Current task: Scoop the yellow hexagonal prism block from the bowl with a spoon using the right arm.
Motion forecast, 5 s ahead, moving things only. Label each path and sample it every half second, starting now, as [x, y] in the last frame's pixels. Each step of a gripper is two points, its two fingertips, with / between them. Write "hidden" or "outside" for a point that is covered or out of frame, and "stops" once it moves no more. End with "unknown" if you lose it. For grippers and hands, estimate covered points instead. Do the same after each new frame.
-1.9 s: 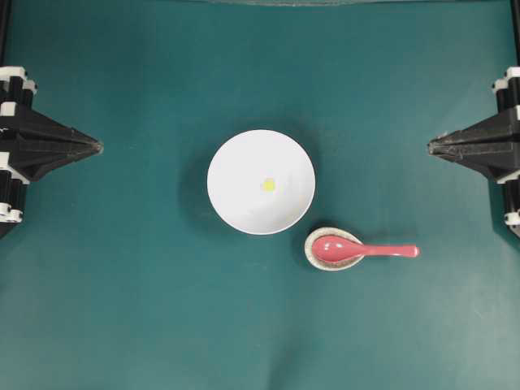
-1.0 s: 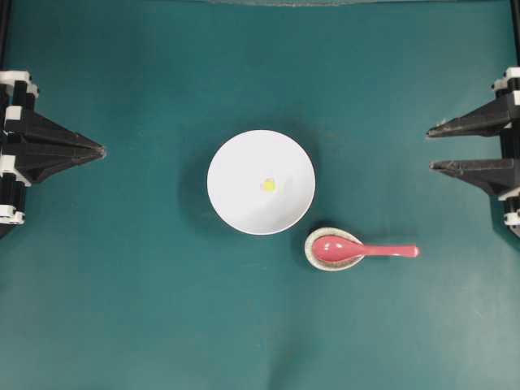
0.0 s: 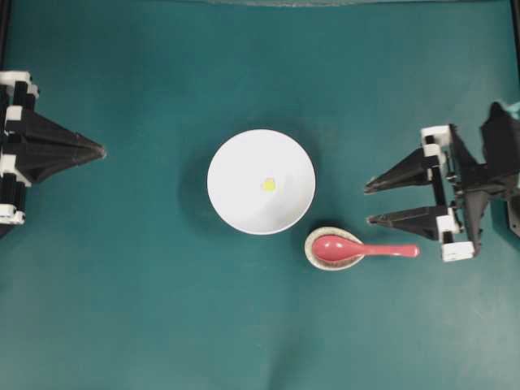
red spoon: [359, 249] [359, 249] [359, 249] [359, 249] [359, 249] [359, 249] [359, 249] [361, 252] [351, 234] [326, 194] [309, 176]
robot's right gripper: [379, 230]/[371, 178] [383, 252]/[375, 205] [378, 264]/[375, 219] [379, 271]/[378, 226] [382, 267]/[381, 225] [381, 268]/[379, 229] [380, 269]/[378, 230] [380, 264]/[378, 236] [378, 251]/[376, 222] [343, 205]/[346, 177] [331, 180]/[335, 154]

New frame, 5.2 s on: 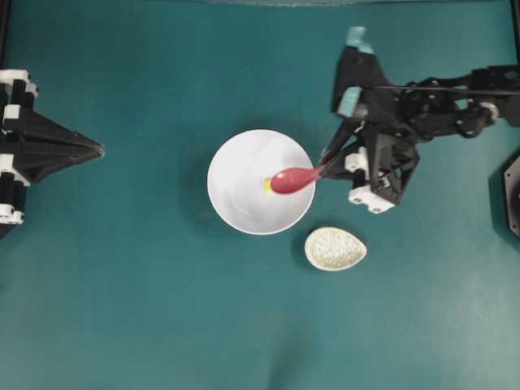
red spoon: [305, 175] [299, 171] [297, 177] [295, 184] [282, 182] [267, 179] [257, 177] [255, 175] [259, 175] [259, 177] [278, 181]
yellow hexagonal block: [269, 185] [269, 185] [267, 185] [264, 185] [252, 182] [236, 177] [226, 175] [222, 175] [237, 178] [282, 190] hidden
robot's right gripper: [324, 184]/[327, 158] [311, 179]/[316, 153] [311, 188]/[315, 161] [308, 191]/[312, 165] [285, 192]/[289, 166] [271, 186]/[275, 159] [263, 182]/[267, 156] [262, 182]/[267, 155] [269, 185]/[274, 158] [269, 184]/[274, 158] [291, 188]/[297, 161]

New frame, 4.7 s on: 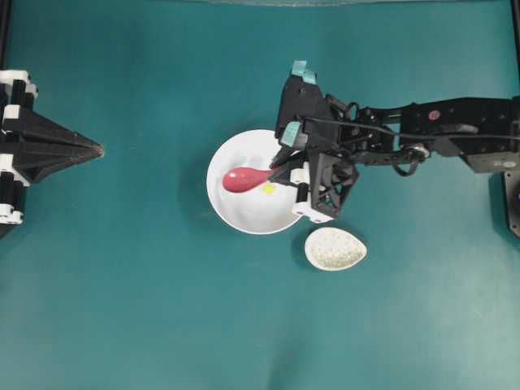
red spoon: [260, 177] [292, 184] [292, 193] [289, 188] [278, 184] [262, 180] [255, 177] [259, 177] [255, 176] stops
yellow hexagonal block: [269, 188] hidden [269, 188] [264, 187] [250, 184] [234, 180] [226, 177] [226, 176] [221, 173] [219, 171] [225, 171]
robot's right gripper: [271, 185]/[276, 158] [307, 194]/[316, 169] [307, 199]/[317, 174] [309, 194]/[319, 169] [289, 190]/[298, 165] [269, 185]/[278, 159] [259, 183]/[268, 157] [267, 184]/[275, 159] [266, 183]/[273, 158] [263, 183]/[271, 158] [269, 182]/[276, 156]

